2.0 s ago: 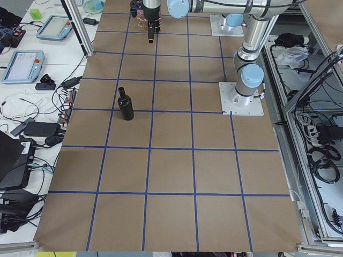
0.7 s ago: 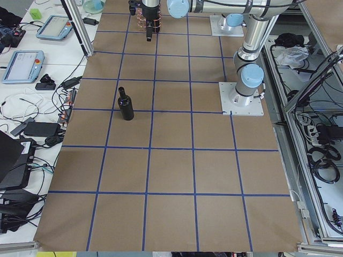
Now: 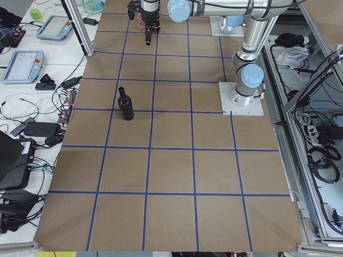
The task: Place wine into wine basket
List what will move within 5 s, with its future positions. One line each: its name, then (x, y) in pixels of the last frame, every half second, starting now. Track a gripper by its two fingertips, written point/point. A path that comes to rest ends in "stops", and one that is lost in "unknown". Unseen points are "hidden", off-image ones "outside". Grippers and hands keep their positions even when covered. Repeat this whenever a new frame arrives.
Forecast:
dark wine bottle: (125, 105) (125, 105) (125, 105) (125, 105) (125, 105) (125, 105) (125, 105) (128, 98) (131, 85) (136, 71) (153, 52)
robot's left gripper: (148, 45)/(149, 33) (139, 63)/(141, 51) (127, 80)/(131, 67) (117, 93)/(123, 80) (114, 98)/(121, 85) (117, 100)/(122, 89) (120, 100)/(124, 91) (121, 98)/(124, 92) (122, 92)/(124, 88) (133, 62)/(134, 58) (152, 39)/(153, 35)

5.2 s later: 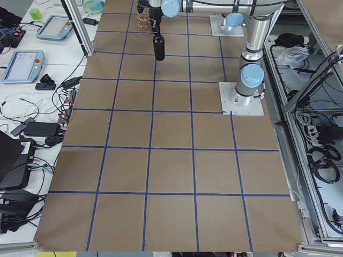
dark wine bottle: (159, 46) (163, 45) (167, 45) (170, 45) stops
robot's left gripper: (156, 36)/(158, 32) (163, 35)/(165, 31) (167, 36)/(168, 33) (169, 35)/(170, 32) (170, 37)/(171, 34) (170, 37)/(171, 34) (165, 32)/(169, 23) (152, 32)/(154, 21) (147, 50)/(146, 38) (148, 59)/(147, 47) (151, 62)/(150, 50)
robot's right gripper: outside outside outside outside outside outside outside outside outside (159, 16)/(159, 9) (165, 33)/(166, 26)

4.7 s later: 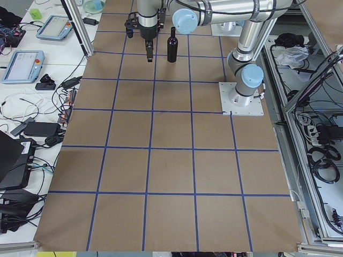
dark wine bottle: (172, 47) (172, 47) (172, 47) (172, 48) (172, 48) (170, 34) (169, 17) (167, 5) hidden hidden hidden
robot's left gripper: (150, 62)/(149, 49) (151, 64)/(150, 51) (151, 65)/(151, 53) (152, 66)/(151, 53) (152, 65)/(151, 53) (152, 65)/(151, 52) (154, 63)/(153, 50) (155, 51)/(155, 39) (157, 44)/(158, 32) stops
robot's right gripper: (161, 28)/(162, 20) (168, 35)/(170, 27) (172, 37)/(173, 29) (173, 38)/(173, 32) (172, 37)/(173, 34) (171, 35)/(171, 32) (170, 8)/(171, 5) outside outside outside outside

